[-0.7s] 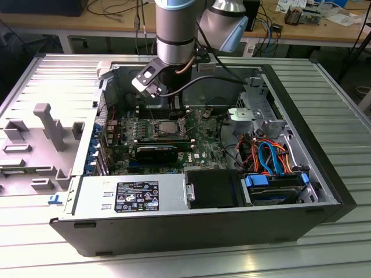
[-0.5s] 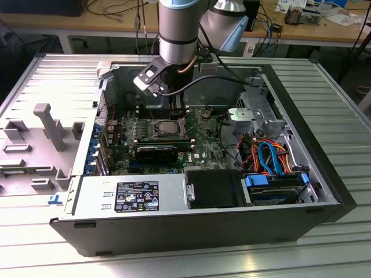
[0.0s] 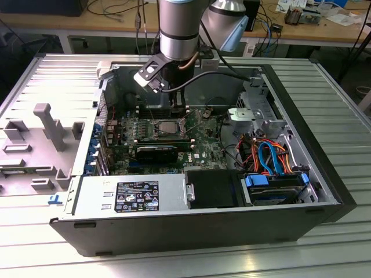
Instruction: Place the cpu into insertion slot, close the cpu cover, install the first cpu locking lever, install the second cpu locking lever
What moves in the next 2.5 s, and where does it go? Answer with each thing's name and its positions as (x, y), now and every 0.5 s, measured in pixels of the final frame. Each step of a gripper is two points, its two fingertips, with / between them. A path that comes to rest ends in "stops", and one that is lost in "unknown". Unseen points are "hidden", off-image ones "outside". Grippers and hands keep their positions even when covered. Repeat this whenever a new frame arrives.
gripper: (174, 117)/(174, 116) (175, 114)/(175, 114) (175, 113)/(175, 113) (175, 112)/(175, 112) (175, 111)/(175, 111) (175, 109)/(175, 109)

